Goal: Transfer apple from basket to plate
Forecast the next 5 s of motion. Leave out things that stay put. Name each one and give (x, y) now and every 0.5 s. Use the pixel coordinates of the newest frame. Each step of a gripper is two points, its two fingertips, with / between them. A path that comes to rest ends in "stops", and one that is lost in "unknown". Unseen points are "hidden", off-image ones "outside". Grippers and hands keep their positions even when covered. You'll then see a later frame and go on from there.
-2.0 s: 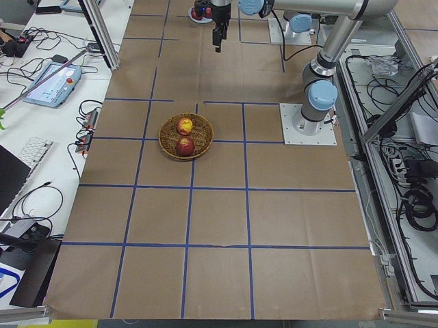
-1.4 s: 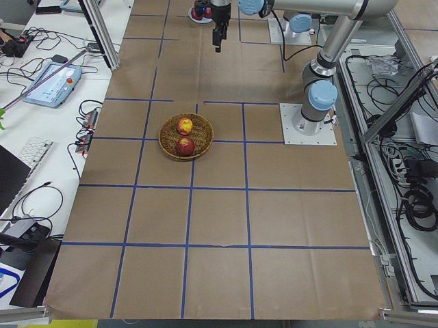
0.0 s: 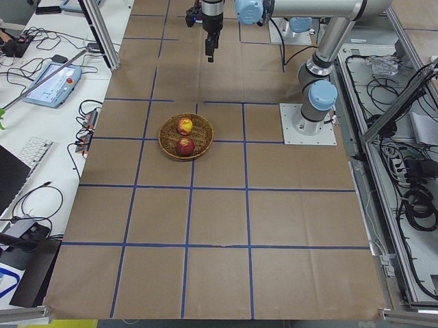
red-yellow apple: (184, 126) (184, 126) (184, 126) (184, 126) (184, 125) (184, 121) (184, 117) (187, 102) (193, 80) (198, 60) (198, 62)
robot's left gripper: (211, 63)/(215, 50) (196, 89)/(202, 76) (187, 113)/(195, 99) (182, 126)/(189, 112) (181, 131)/(188, 117) (185, 134)/(190, 121) (184, 131)/(188, 123) (187, 102)/(189, 94) (194, 72)/(195, 66) (199, 68)/(199, 62) (200, 68)/(201, 62)

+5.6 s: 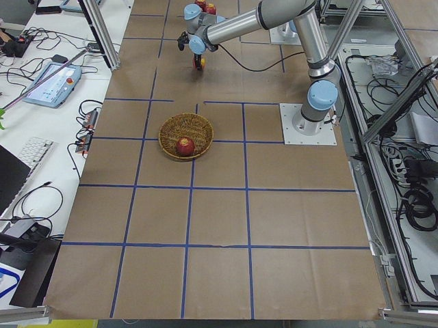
red-yellow apple: (198, 64) (198, 64) (198, 64) (198, 64) (198, 64) (198, 64) (198, 64) (198, 64) (198, 64) (198, 63) (198, 50)
robot's left gripper: (200, 70)/(200, 64) (199, 70)/(200, 59) (195, 58)/(196, 47) (200, 49)/(202, 36) (210, 51)/(213, 37) stops
robot's right gripper: outside outside outside outside outside (201, 16)/(202, 6) (199, 44)/(201, 33) (198, 59)/(200, 49) (196, 67)/(198, 57) (197, 69)/(199, 59) (195, 65)/(196, 58)

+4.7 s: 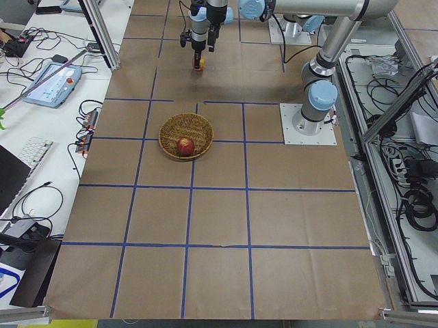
red-yellow apple: (198, 63) (197, 39) (195, 15) (194, 3) hidden hidden hidden hidden hidden hidden hidden
robot's right gripper: (197, 68)/(198, 61) (193, 54)/(194, 48) (193, 21)/(193, 15) outside outside (201, 4)/outside (202, 5)/(199, 0) (202, 2)/outside outside outside outside

